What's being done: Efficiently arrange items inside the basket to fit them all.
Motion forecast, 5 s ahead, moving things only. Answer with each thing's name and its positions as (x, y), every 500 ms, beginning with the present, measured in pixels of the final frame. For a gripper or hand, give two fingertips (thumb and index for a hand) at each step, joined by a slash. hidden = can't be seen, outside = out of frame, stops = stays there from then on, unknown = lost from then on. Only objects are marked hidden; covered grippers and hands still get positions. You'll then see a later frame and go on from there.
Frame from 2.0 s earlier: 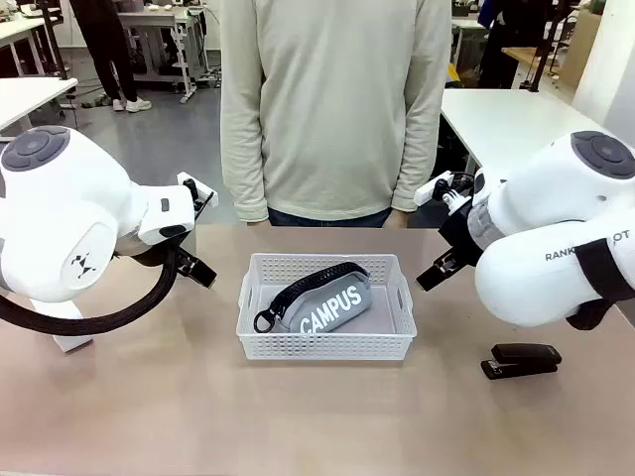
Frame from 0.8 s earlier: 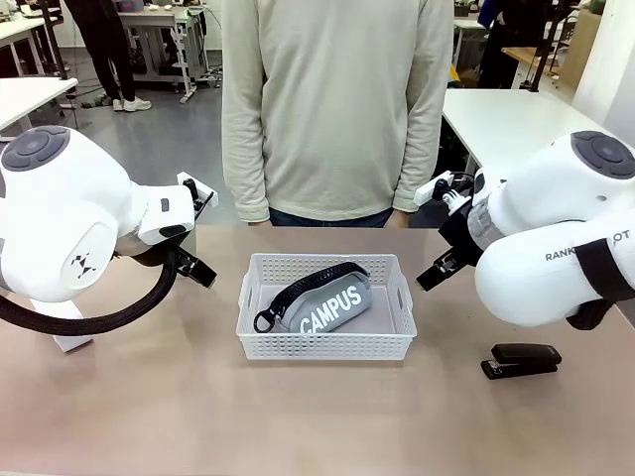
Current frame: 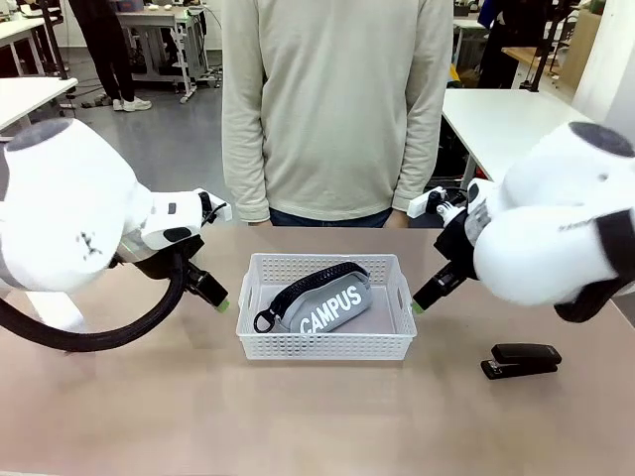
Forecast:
gray CAMPUS pencil pouch: (319, 300) (319, 300) (319, 300) (332, 279) (374, 298) stops
hand on the left: (272, 241)/(262, 255) (279, 230)/(269, 244) (302, 244)/(276, 271) (330, 260)/(300, 281) (387, 292)/(385, 319) (361, 247)/(345, 266) (294, 243)/(283, 259) (241, 240)/(233, 253) outside (246, 242)/(236, 255) (255, 240)/(245, 253)
hand on the right: (384, 235)/(391, 248) (370, 222)/(375, 237) (350, 228)/(361, 253) (340, 230)/(353, 250) (364, 241)/(384, 261) (366, 229)/(387, 244) (356, 229)/(369, 244) (349, 230)/(356, 244) (355, 233)/(362, 247) (360, 232)/(367, 246) (369, 231)/(376, 245)
robot's left gripper: (220, 304)/(189, 283) (151, 277)/(132, 266) outside outside outside outside outside (4, 218)/outside (11, 259)/outside (23, 255)/outside (52, 283)/outside
robot's right gripper: (447, 282)/(415, 305) (535, 286)/(523, 292) outside outside outside stops

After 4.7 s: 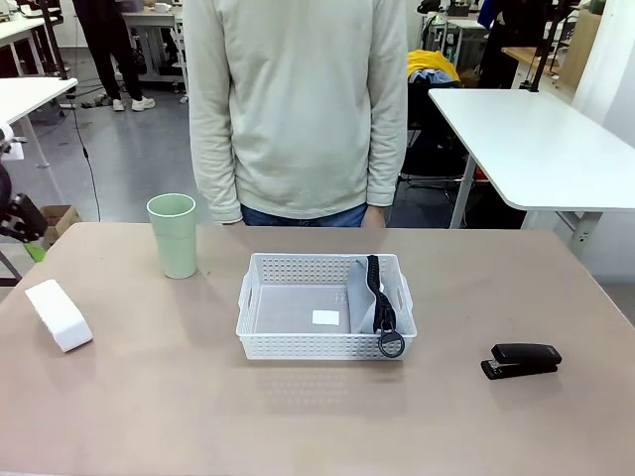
white rectangular box: (59, 315) (59, 315) (59, 315) (59, 315) (59, 315) (59, 315) (59, 315) (58, 314) (57, 313) (57, 312) (10, 257)
hand on the left: (246, 242)/(236, 255) (261, 239)/(251, 253) (276, 237)/(267, 250) stops
hand on the right: (362, 230)/(369, 245) (373, 231)/(380, 245) (384, 232)/(391, 246) stops
robot's left gripper: (38, 259)/outside (57, 286)/outside (60, 287)/outside (69, 271)/(12, 300) (75, 264)/(22, 292) (78, 297)/(27, 325) (86, 302)/(36, 329) (77, 309)/(48, 325) (80, 312)/(54, 328) (74, 313)/(46, 328) (11, 242)/outside

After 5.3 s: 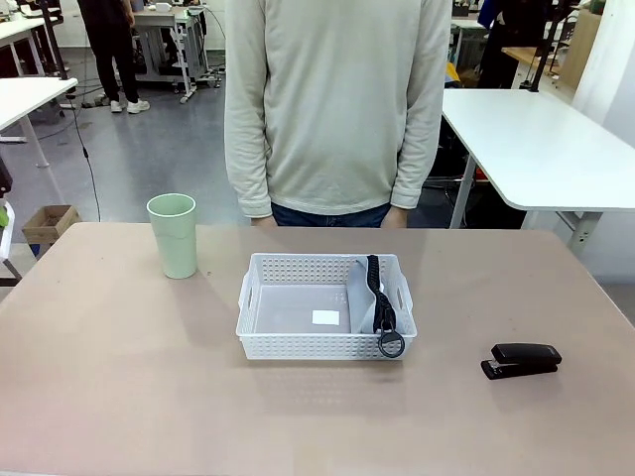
white rectangular box: (0, 232) (0, 236) (133, 235) (287, 239) (288, 238) (316, 274) (323, 304) stops
robot's left gripper: (7, 226)/outside (16, 232)/outside (184, 203)/(150, 210) (306, 235)/(275, 239) (307, 236)/(276, 239) (332, 266)/(305, 269) (341, 303)/(315, 306) (341, 306)/(315, 309) (344, 307)/(319, 311) (342, 302)/(305, 307) (342, 294)/(296, 301)

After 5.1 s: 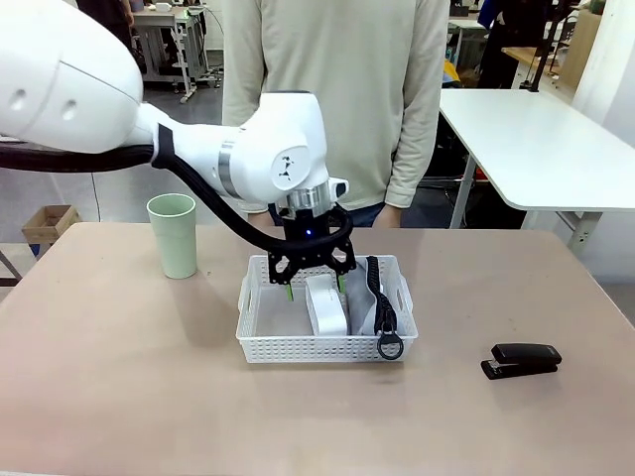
white rectangular box: (326, 307) (326, 307) (326, 307) (338, 306) stops
hand on the left: (274, 235)/(265, 249) (289, 236)/(281, 250) (315, 237)/(307, 251) (351, 302)/(324, 332) (326, 253)/(316, 280) outside outside outside outside (242, 243)/(233, 256) (263, 242)/(254, 256)
hand on the right: (373, 230)/(380, 244) (351, 231)/(363, 249) (319, 236)/(340, 260) (332, 273)/(348, 292) (327, 218)/(341, 233) (342, 222)/(353, 237) (356, 226)/(364, 241) (359, 227)/(366, 242) (356, 226)/(363, 241) (358, 228)/(365, 243) (377, 230)/(384, 245)
robot's left gripper: (340, 291)/(294, 298) (282, 212)/(232, 237) (73, 168)/(55, 224) outside outside stops
robot's right gripper: outside outside outside outside outside outside outside outside (601, 323)/(563, 329) (618, 325)/(556, 329) (610, 335)/(549, 342)

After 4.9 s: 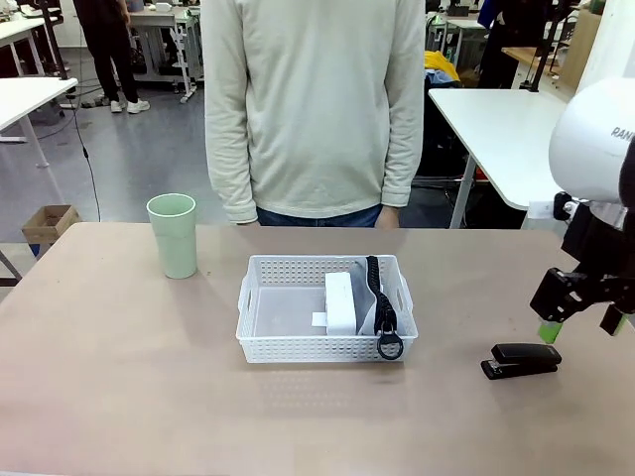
black stapler: (522, 361) (522, 361) (522, 361) (522, 361) (522, 361) (522, 361) (522, 361) (522, 361) (521, 360) (520, 357) (525, 345)
hand on the left: (262, 242)/(252, 256) (269, 241)/(259, 255) (276, 241)/(267, 255) stops
hand on the right: (375, 230)/(382, 245) (383, 232)/(390, 246) (391, 233)/(398, 247) (391, 233)/(398, 247) (390, 233)/(397, 247) (389, 234)/(396, 248) (388, 234)/(395, 248) stops
robot's right gripper: (610, 335)/(550, 341) (594, 322)/(542, 333) (537, 300)/(533, 336) (520, 299)/(555, 339) (520, 300)/(553, 340) (509, 336)/(546, 373) (504, 354)/(541, 390) (504, 347)/(534, 380) (508, 353)/(529, 376) (514, 356)/(526, 370) (518, 354)/(530, 369)

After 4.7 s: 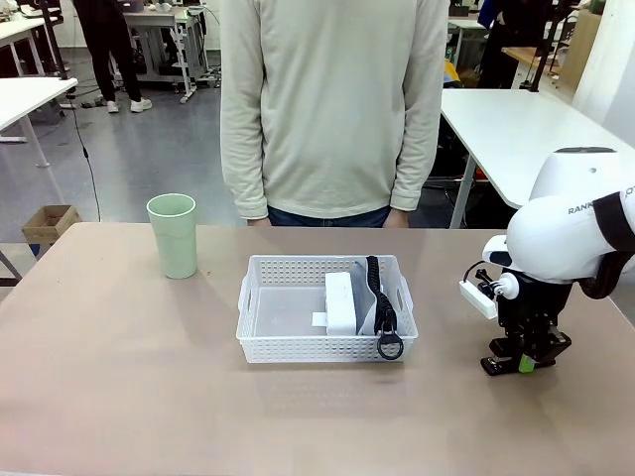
black stapler: (520, 356) (529, 338) (538, 321) (512, 297) (356, 259) (300, 262) (293, 270) (287, 280) (290, 298) (292, 305) (295, 310)
robot's right gripper: (514, 356)/(526, 370) (539, 332)/(550, 348) (553, 322)/(563, 339) (520, 298)/(528, 315) (338, 265)/(335, 279) (296, 259)/(292, 272) (293, 260)/(289, 273) (287, 286)/(286, 298) (289, 299)/(287, 312) (292, 296)/(289, 318) (292, 293)/(289, 320)

